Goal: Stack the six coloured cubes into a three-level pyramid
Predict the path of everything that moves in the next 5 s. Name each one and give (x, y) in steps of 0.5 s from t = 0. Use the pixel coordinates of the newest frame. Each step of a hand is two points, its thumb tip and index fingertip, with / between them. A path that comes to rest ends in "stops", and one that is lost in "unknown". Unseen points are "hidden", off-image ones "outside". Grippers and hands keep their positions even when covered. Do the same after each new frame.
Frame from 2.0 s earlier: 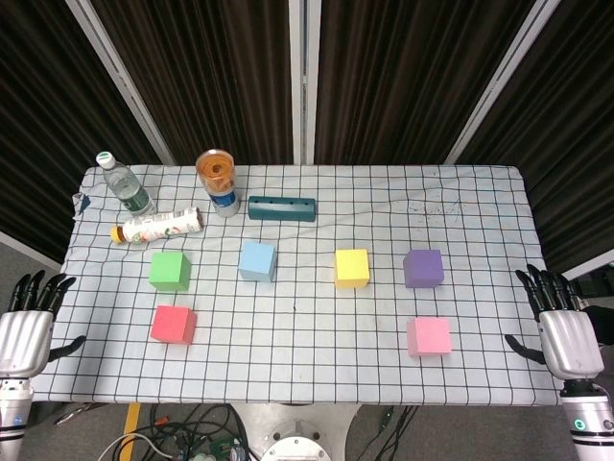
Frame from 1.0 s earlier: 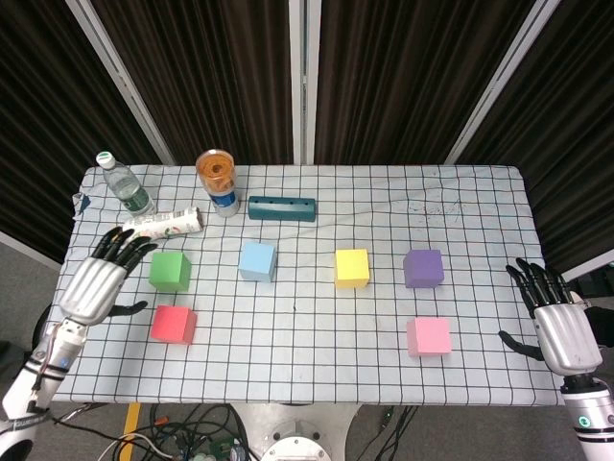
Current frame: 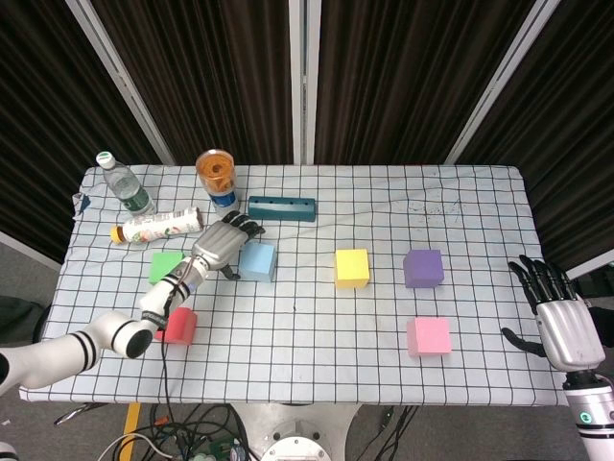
light blue cube: (257, 261) (259, 262) (271, 272) (272, 279) stops
yellow cube: (352, 268) (352, 268) (352, 268) (352, 268) (352, 268) (352, 268) (352, 268) (350, 271) (336, 278) (316, 278) (307, 279)
left robot hand: (239, 278)/(264, 231) (251, 279)/(266, 241) (263, 288)/(277, 250) (266, 297)/(281, 257) (235, 292)/(252, 236) (179, 287)/(189, 227) (151, 296)/(156, 235) (152, 298)/(157, 235) (151, 299)/(157, 236) stops
right robot hand: (502, 329)/(508, 262) (504, 329)/(511, 263) (507, 332)/(515, 265) (508, 332)/(516, 266) (470, 320)/(470, 256) (408, 300)/(398, 240) (368, 287)/(353, 230) (352, 288)/(339, 232) (337, 293)/(327, 235) (317, 293)/(307, 236) (308, 294)/(299, 238)

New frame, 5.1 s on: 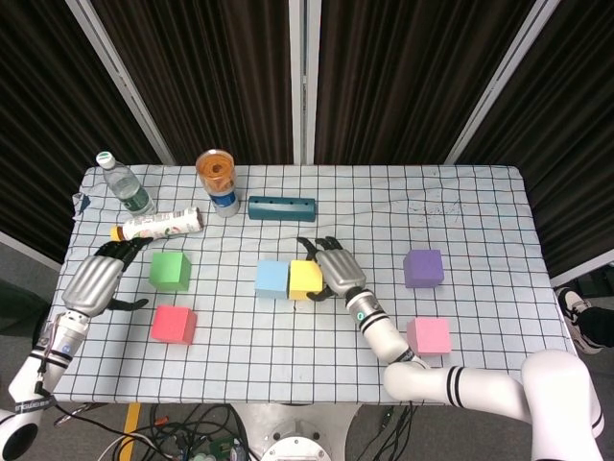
green cube: (170, 272) (170, 272) (170, 272) (170, 272) (170, 272) (170, 272) (170, 272) (170, 272) (175, 271) (203, 270) (200, 272)
left robot hand: (147, 301)/(153, 238) (147, 302)/(153, 239) (148, 303)/(153, 239) (147, 303)/(153, 240) (147, 303)/(153, 240) (152, 301)/(160, 240) (163, 294)/(176, 238) (169, 289)/(181, 239) (162, 287)/(171, 244) (193, 283)/(201, 246) (189, 288)/(196, 250)
right robot hand: (307, 294)/(297, 238) (305, 294)/(294, 238) (304, 294)/(294, 238) (302, 295)/(293, 239) (300, 297)/(292, 240) (310, 298)/(300, 240) (340, 290)/(331, 227) (385, 283)/(383, 215) (391, 287)/(389, 221) (397, 285)/(398, 219) (400, 286)/(401, 220)

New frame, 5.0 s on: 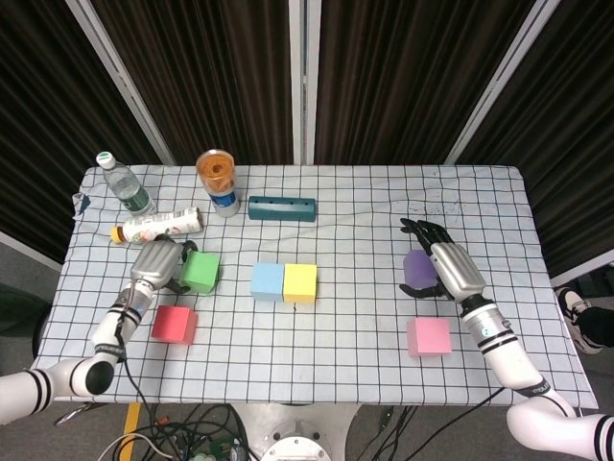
green cube: (200, 272) (191, 272) (197, 273) (216, 275) (226, 276) (233, 276) (235, 278) stops
left robot hand: (189, 288)/(196, 250) (180, 291)/(192, 243) (190, 286)/(200, 249) (209, 289)/(216, 252) (221, 290)/(226, 254) (228, 290)/(233, 254) (231, 293)/(236, 256) (234, 293)/(239, 256) (236, 292)/(242, 256) (237, 292)/(244, 255) (236, 294)/(247, 249)
right robot hand: (400, 286)/(401, 220) (400, 287)/(401, 221) (403, 286)/(404, 220) (405, 286)/(407, 220) (407, 286)/(410, 220) (410, 286)/(412, 221) (410, 287)/(414, 222) stops

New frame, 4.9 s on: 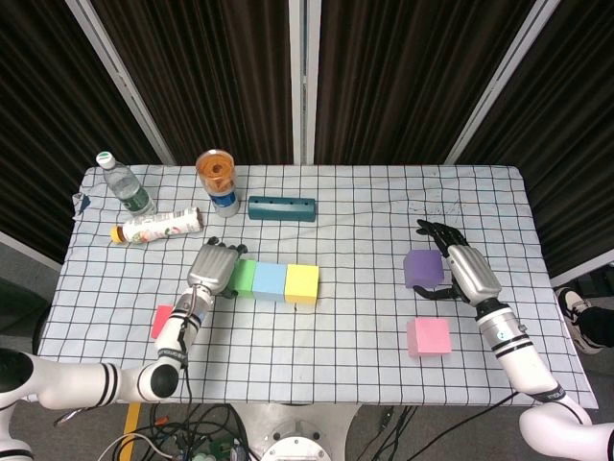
red cube: (174, 325) (174, 325) (174, 325) (174, 325) (174, 325) (175, 321) (180, 303) (220, 276) (245, 267) (251, 268) (252, 270)
left robot hand: (237, 293)/(247, 251) (234, 298)/(248, 244) (190, 283)/(201, 228) (147, 320)/(156, 269) (155, 348)/(168, 293) (165, 348)/(180, 297) (171, 324)/(180, 282) (208, 295)/(220, 253) (233, 284)/(247, 243) (239, 285)/(254, 245) (242, 286)/(255, 247)
right robot hand: (413, 286)/(417, 221) (413, 286)/(417, 221) (421, 283)/(427, 216) (443, 285)/(454, 216) (447, 293)/(458, 226) (444, 295)/(455, 227) (446, 294)/(459, 226) (451, 294)/(465, 226) (454, 295)/(469, 227) stops

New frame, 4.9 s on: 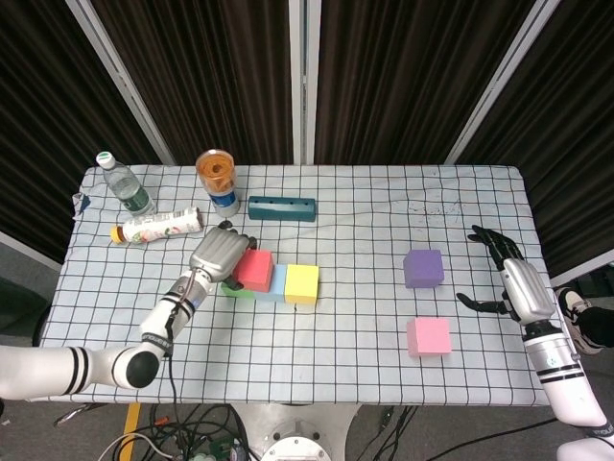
purple cube: (423, 269) (423, 269) (423, 269) (423, 269) (423, 269) (423, 269) (423, 269) (423, 269) (410, 267) (349, 264) (309, 266)
left robot hand: (242, 286)/(255, 247) (241, 286)/(253, 247) (241, 286)/(257, 244) (242, 287)/(264, 235) (230, 282)/(248, 222) (178, 277)/(184, 214) (154, 281)/(153, 217) (144, 286)/(140, 223) (129, 286)/(121, 222) (127, 295)/(120, 232) (126, 300)/(121, 238)
right robot hand: (457, 294)/(472, 226) (457, 294)/(471, 226) (457, 294)/(471, 227) (458, 294)/(474, 226) (454, 315)/(462, 248) (450, 353)/(449, 285) (447, 310)/(449, 246) (429, 283)/(426, 226) (412, 280)/(408, 224) (351, 277)/(343, 218) (308, 279)/(300, 220)

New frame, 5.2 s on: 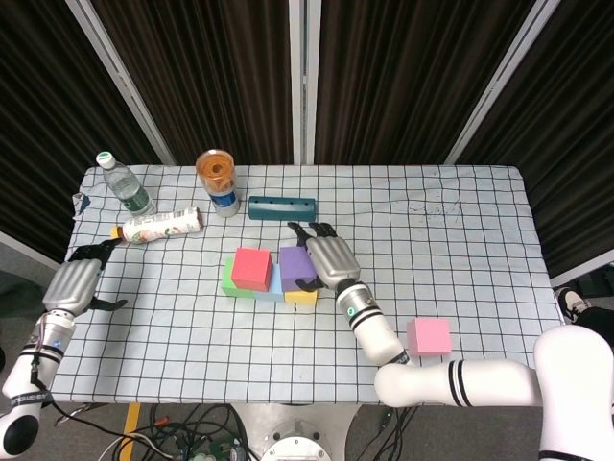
purple cube: (298, 269) (296, 273) (296, 274) (297, 273) (299, 270) (291, 271) (286, 271) stops
left robot hand: (127, 302)/(122, 239) (124, 302)/(118, 240) (122, 303)/(115, 240) (121, 304)/(113, 242) stops
right robot hand: (296, 281)/(288, 224) (302, 287)/(282, 228) (308, 289)/(277, 229) (304, 293)/(273, 234) (301, 288)/(281, 224) (293, 290)/(277, 225) (289, 289)/(273, 225) (287, 289)/(271, 225) stops

